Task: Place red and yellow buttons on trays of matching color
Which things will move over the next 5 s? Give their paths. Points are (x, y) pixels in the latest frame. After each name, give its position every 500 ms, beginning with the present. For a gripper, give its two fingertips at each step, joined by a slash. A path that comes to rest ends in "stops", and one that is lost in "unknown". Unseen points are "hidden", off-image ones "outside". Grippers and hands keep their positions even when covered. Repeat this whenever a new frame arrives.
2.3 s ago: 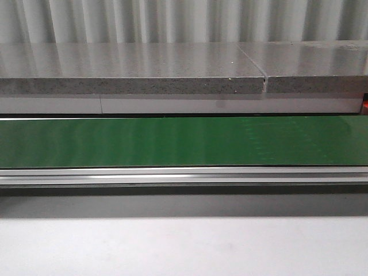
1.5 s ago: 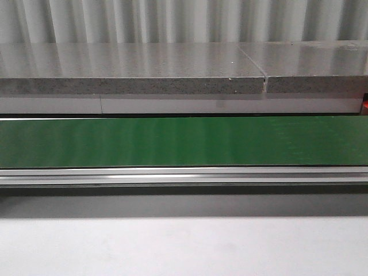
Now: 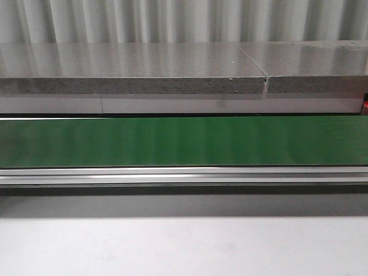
red push button: hidden hidden hidden (3, 121) (16, 118) (33, 118) (50, 118) (67, 118) (86, 117) (107, 117) (129, 117)

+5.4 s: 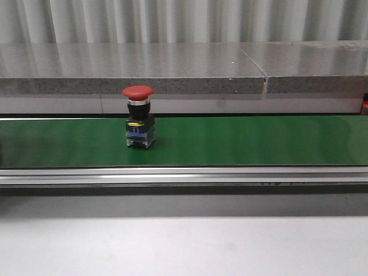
red push button: (140, 117) (158, 116) (176, 116) (195, 116) (213, 116) (233, 116) (252, 115) (270, 115) (287, 112) (304, 108) (350, 78)
yellow push button: hidden (0, 117) (10, 117) (26, 116) (43, 116) (61, 115) (80, 115) (97, 114) (115, 114) (133, 114) (152, 114)
robot's right gripper: outside outside outside outside outside outside outside (294, 46)/(337, 50) (284, 94)/(328, 95) (300, 103)/(327, 104) (356, 66)/outside

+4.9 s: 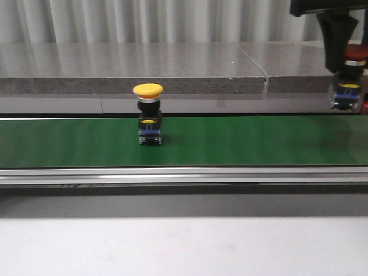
yellow push button: (149, 114) (168, 113) (185, 113) (204, 113) (223, 113) (240, 113) (259, 112) (278, 112) (297, 112) (318, 112) (336, 112)
robot's right gripper: (344, 69)/outside outside outside outside outside outside outside outside outside (343, 54)/outside (331, 93)/outside

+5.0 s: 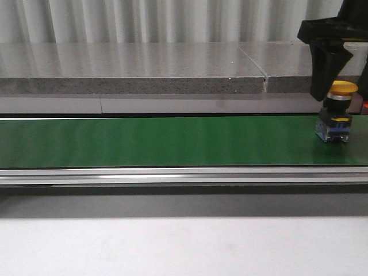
yellow push button: (336, 112) (359, 113) hidden hidden hidden hidden hidden hidden hidden hidden hidden
robot's right gripper: (330, 93)/outside (354, 107)/outside outside outside stops

